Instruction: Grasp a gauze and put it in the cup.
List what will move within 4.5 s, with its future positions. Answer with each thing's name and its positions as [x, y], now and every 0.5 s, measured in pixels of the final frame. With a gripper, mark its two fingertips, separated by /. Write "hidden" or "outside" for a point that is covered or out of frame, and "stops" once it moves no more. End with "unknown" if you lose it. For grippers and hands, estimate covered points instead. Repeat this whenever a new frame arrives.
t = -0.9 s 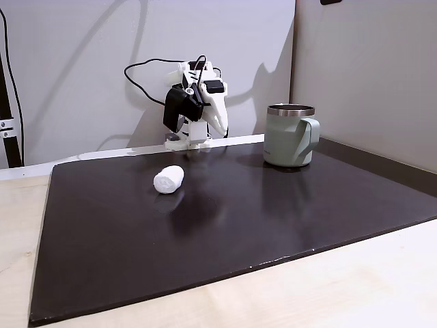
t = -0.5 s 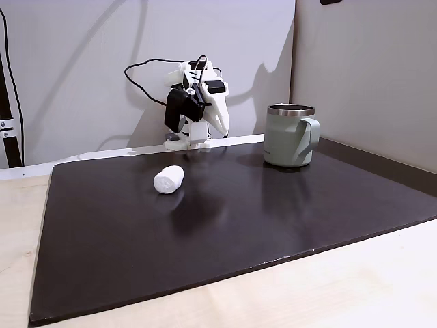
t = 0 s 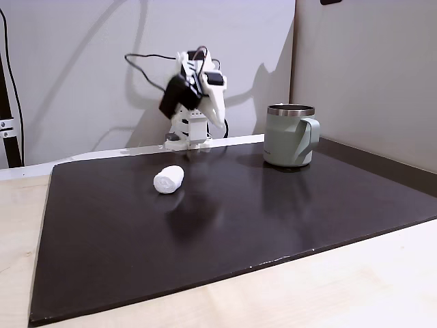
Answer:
white gauze roll: [169, 179] [169, 179] [169, 179] [169, 179] [167, 179] [164, 178] [168, 112] [233, 61] [267, 73] [289, 99]
white robot gripper: [223, 126]/[219, 126] [204, 90]/[192, 94] [189, 101]/[163, 102] [183, 139]/[150, 136] [180, 167]/[151, 164] [175, 178]/[154, 175] [177, 126]/[160, 123] [243, 81]/[230, 83] [276, 83]/[259, 85] [298, 95]/[275, 96]

